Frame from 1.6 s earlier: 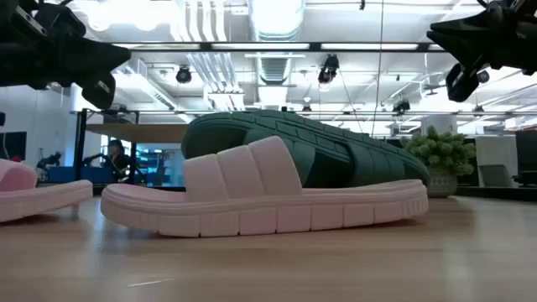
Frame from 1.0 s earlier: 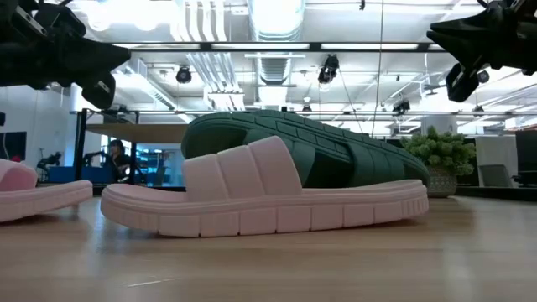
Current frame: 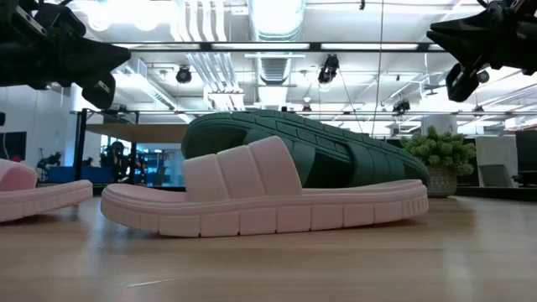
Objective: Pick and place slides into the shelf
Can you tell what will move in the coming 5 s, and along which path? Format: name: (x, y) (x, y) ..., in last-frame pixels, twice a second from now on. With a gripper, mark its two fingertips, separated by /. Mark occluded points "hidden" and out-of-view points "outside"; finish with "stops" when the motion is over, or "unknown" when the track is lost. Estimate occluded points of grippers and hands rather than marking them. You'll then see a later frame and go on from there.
robot's left gripper: (130, 66)/(130, 66) (130, 66)/(130, 66) (130, 66)/(130, 66) (130, 66)/(130, 66) (130, 66)/(130, 66) (130, 66)/(130, 66) (130, 66)/(130, 66) (130, 64)/(130, 64) outside outside outside
robot's right gripper: (429, 30)/(428, 33) (429, 30)/(428, 33) (429, 30)/(428, 33) (428, 31)/(427, 35) outside outside (407, 60)/(409, 63) (390, 81)/(392, 83) (389, 88)/(399, 99) (379, 90)/(392, 102) (370, 96)/(387, 108)

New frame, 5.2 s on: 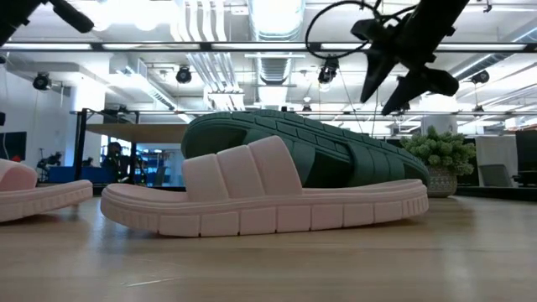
dark green slide sandal: (304, 154) (304, 154) (304, 154) (304, 154) (304, 154) (302, 154) (302, 154) (302, 154) (302, 154) (300, 144) (327, 84)
pink slide sandal: (264, 196) (264, 196) (264, 196) (264, 196) (264, 196) (264, 196) (264, 196) (264, 196) (264, 196) (268, 199) (344, 201)
robot's left gripper: outside outside (163, 21)/(163, 21) (180, 44)/(180, 43) (176, 62)/(176, 62) (177, 65)/(177, 65) (177, 68)/(177, 68) (178, 74)/(178, 74) (177, 74)/(177, 74) (180, 70)/(180, 70) (181, 70)/(181, 70)
robot's right gripper: (361, 105)/(380, 116) (349, 95)/(366, 107) (392, 100)/(407, 108) (427, 119)/(435, 121) (447, 169)/(443, 162) (430, 172)/(426, 163) (417, 169)/(406, 158) (419, 189)/(408, 173) (413, 191)/(409, 184) (411, 138)/(409, 136) (378, 57)/(377, 54)

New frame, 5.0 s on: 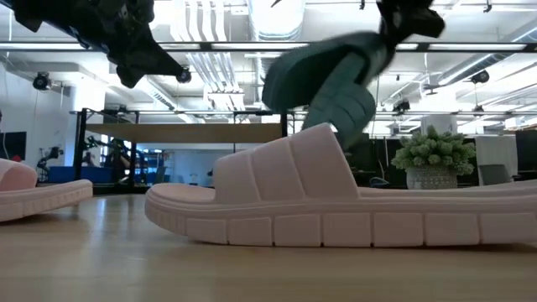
dark green slide sandal: (327, 84) (326, 70) (324, 57) hidden hidden (249, 43) (243, 69) (244, 95) (262, 69) (297, 86) (335, 146)
robot's left gripper: (181, 70)/(181, 70) (181, 70)/(181, 70) (181, 70)/(181, 70) (183, 65)/(183, 65) (191, 46)/(191, 45) (185, 14)/(185, 14) (171, 14)/(171, 14) (169, 19)/(169, 19) (172, 23)/(172, 23) (177, 30)/(177, 30) (178, 31)/(178, 31)
robot's right gripper: (378, 57)/(377, 54) (362, 21)/(360, 17) outside outside outside (291, 9)/(293, 14) (266, 74)/(268, 79) (285, 68)/(288, 73) (308, 13)/(308, 17) (361, 50)/(362, 56) (345, 97)/(350, 104)

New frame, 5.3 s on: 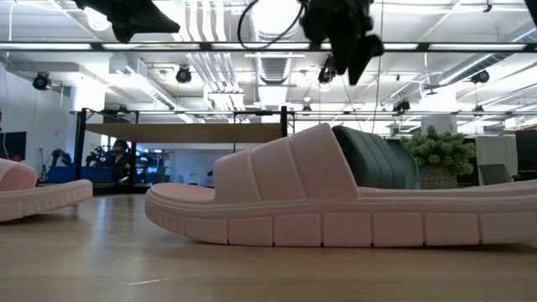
dark green slide sandal: (342, 164) (342, 164) (342, 164) (332, 146) (320, 123) (295, 69) (240, 89) (221, 103) (217, 107) (214, 112) (213, 113)
robot's left gripper: (177, 30)/(177, 30) (176, 36)/(176, 36) (175, 36)/(175, 36) (178, 41)/(178, 41) (180, 44)/(180, 44) (176, 40)/(176, 40) (164, 20)/(164, 20) (157, 36)/(157, 36) (157, 37)/(157, 37) (151, 31)/(151, 31) (171, 69)/(171, 69)
robot's right gripper: (342, 76)/(353, 85) (382, 81)/(400, 96) (378, 127)/(396, 142) (349, 140)/(362, 157) (346, 123)/(346, 124) (318, 33)/(318, 33) (257, 69)/(257, 69) (233, 96)/(233, 96) (233, 102)/(239, 109) (243, 86)/(254, 95) (226, 67)/(235, 77)

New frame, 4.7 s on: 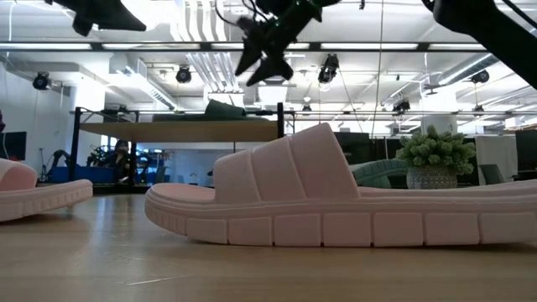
dark green slide sandal: (213, 113) (213, 113) (213, 113) (213, 113) (210, 113) (207, 113) (204, 113) (201, 113) (202, 113) (204, 114) (207, 114)
robot's left gripper: (151, 40)/(151, 40) (182, 81)/(182, 81) (191, 104)/(191, 104) (188, 124)/(188, 124) (176, 115)/(176, 115) (173, 119)/(174, 119) (183, 117)/(183, 117) (198, 106)/(198, 106) (189, 96)/(189, 96) (177, 121)/(177, 121) (184, 114)/(184, 114)
robot's right gripper: (236, 76)/(246, 85) (227, 66)/(236, 76) (234, 71)/(242, 79) (239, 85)/(245, 91) (233, 104)/(239, 108) (240, 114)/(245, 117) (243, 119)/(248, 122) (242, 118)/(247, 121) (245, 121)/(251, 124) (239, 118)/(244, 121) (239, 116)/(244, 119)

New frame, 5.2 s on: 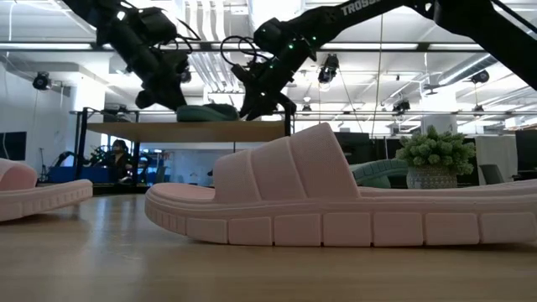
dark green slide sandal: (362, 178) (362, 178) (362, 178) (362, 178) (362, 178) (362, 178) (362, 178) (362, 178) (362, 178) (352, 175) (345, 175)
robot's left gripper: (187, 113)/(187, 113) (187, 108)/(187, 108) (179, 110)/(179, 110) (190, 127)/(190, 127) (196, 124)/(196, 124) (178, 104)/(178, 104) (180, 100)/(181, 100) stops
robot's right gripper: (240, 116)/(244, 119) (244, 124)/(249, 127) (248, 107)/(253, 110) (255, 114)/(260, 116) (255, 114)/(260, 116) (286, 94)/(291, 97) (347, 85)/(354, 90) (397, 147)/(409, 154) (384, 163)/(408, 181) (353, 152)/(372, 171) (345, 171)/(356, 180)

